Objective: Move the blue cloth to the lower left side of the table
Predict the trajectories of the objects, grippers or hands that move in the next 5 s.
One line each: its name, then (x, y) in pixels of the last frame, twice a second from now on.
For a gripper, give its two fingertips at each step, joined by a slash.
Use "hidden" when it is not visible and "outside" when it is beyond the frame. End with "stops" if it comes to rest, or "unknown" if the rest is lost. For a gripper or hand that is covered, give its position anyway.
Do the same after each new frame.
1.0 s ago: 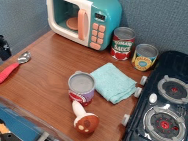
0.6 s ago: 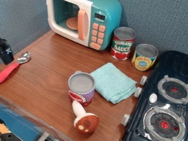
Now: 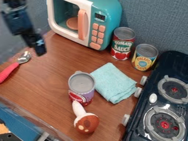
light blue cloth: (113, 83) (113, 83) (113, 83) (113, 83) (113, 83) (113, 83) (108, 79) (91, 67) (70, 65) (54, 71) (41, 81)
black robot gripper: (41, 54)/(43, 46) (81, 49)/(80, 41) (109, 62)/(107, 53) (104, 72)/(106, 61) (100, 80)/(103, 69) (100, 83)/(103, 76) (97, 79)/(99, 73) (82, 69)/(83, 64) (60, 68)/(61, 63) (43, 74)/(44, 69) (28, 84)/(30, 78)

